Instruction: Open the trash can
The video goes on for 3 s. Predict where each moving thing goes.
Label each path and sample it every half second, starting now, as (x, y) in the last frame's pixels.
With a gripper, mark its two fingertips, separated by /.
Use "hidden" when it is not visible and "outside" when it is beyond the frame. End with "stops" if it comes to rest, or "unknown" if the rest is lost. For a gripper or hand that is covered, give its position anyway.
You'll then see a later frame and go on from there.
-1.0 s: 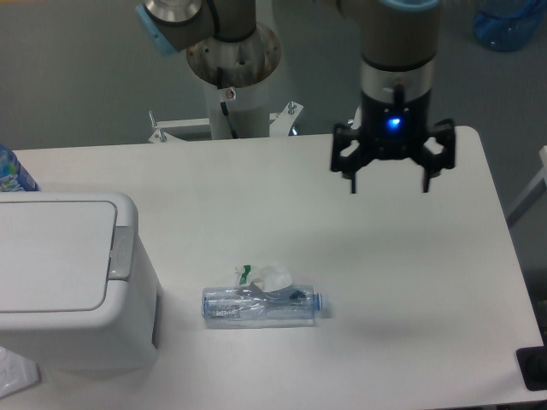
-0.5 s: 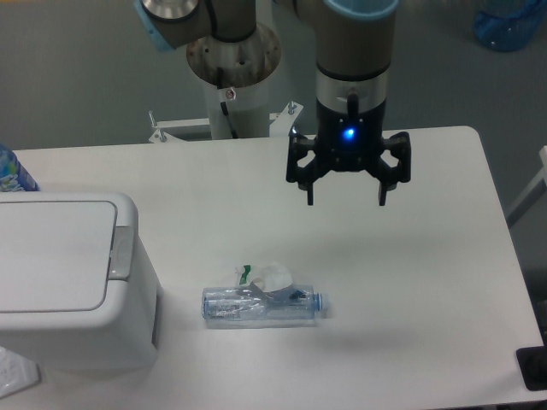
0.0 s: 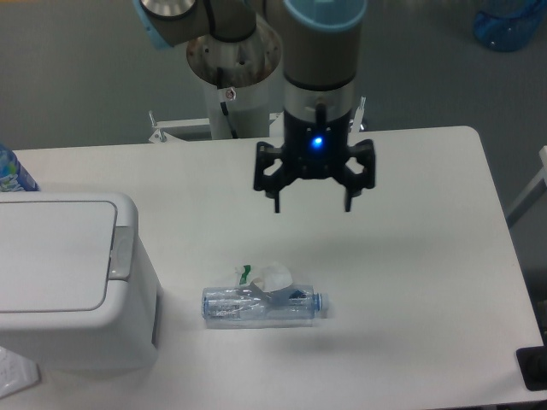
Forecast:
gripper: (350, 204)/(286, 206) (280, 222)/(217, 225) (232, 245)/(165, 247) (202, 254)/(134, 253) (198, 256)/(131, 255) (199, 257)/(133, 256) (209, 256)/(138, 254)

